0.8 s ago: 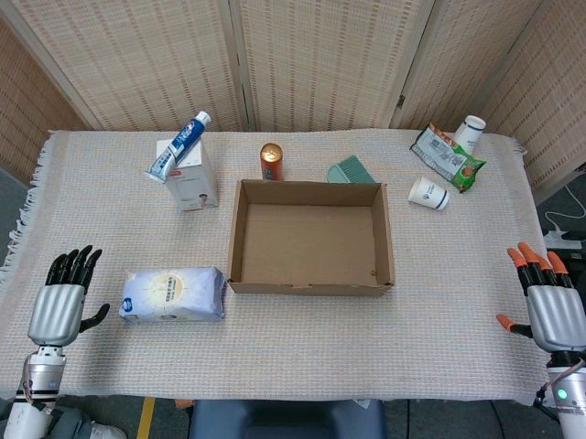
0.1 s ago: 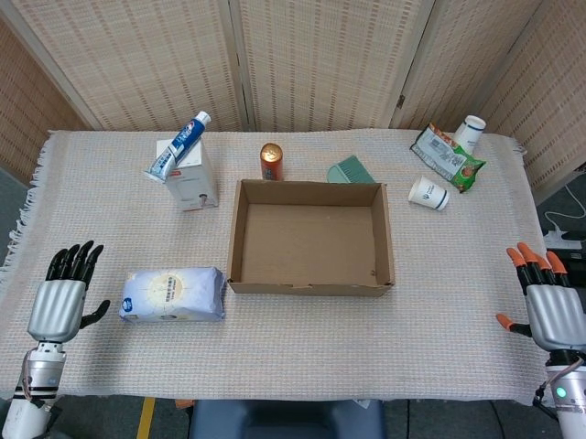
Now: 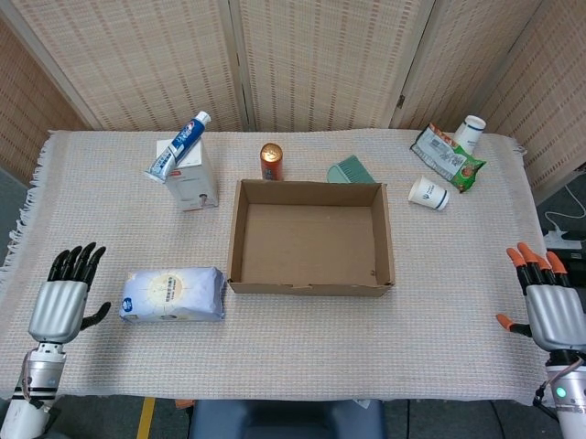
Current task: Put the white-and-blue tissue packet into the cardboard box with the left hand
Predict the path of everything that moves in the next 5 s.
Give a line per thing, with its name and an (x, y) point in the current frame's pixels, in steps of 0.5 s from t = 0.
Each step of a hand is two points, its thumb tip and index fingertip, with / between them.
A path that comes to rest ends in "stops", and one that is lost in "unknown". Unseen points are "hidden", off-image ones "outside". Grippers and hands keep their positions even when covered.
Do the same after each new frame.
white-and-blue tissue packet: (172, 294) (172, 294) (172, 294) (172, 294) (172, 293) (172, 293) (163, 292) (142, 272) (170, 245) (232, 241) (278, 238)
left robot hand: (108, 304)/(103, 248) (138, 325)/(142, 266) (162, 335)/(172, 275) (174, 328)/(186, 271) (179, 324)/(193, 268) (179, 321)/(195, 267) (172, 312)/(181, 265) (152, 293)/(162, 244) (180, 269)/(195, 218) (239, 264)/(258, 216) (283, 261)/(302, 214)
right robot hand: (498, 316)/(509, 250) (499, 317)/(510, 250) (501, 317)/(512, 249) (502, 316)/(515, 248) (503, 316)/(516, 248) (503, 316)/(516, 248) (504, 316)/(517, 248) (504, 315)/(518, 248) (507, 314)/(522, 246) (510, 314)/(526, 245) (511, 315)/(526, 247)

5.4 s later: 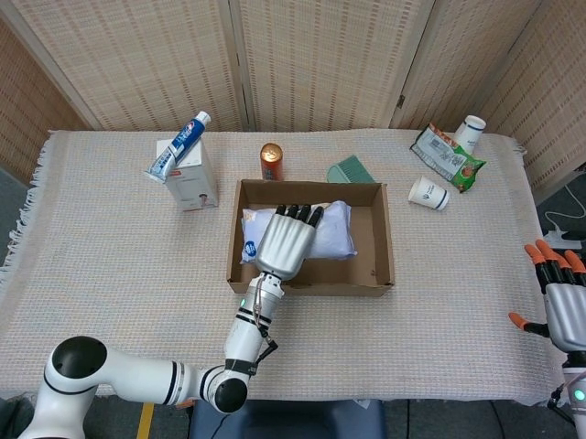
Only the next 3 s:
white-and-blue tissue packet: (299, 233) (309, 238) (328, 255) stops
left robot hand: (305, 257)/(321, 208) (313, 261)/(335, 206) (278, 250)/(296, 192) (199, 256)/(208, 194) (139, 283)/(137, 222) (119, 292)/(114, 237) (111, 298)/(110, 242)
right robot hand: (510, 315)/(526, 246) (513, 314)/(529, 245) (509, 315)/(523, 247) (504, 318)/(516, 249) (499, 320)/(508, 252) stops

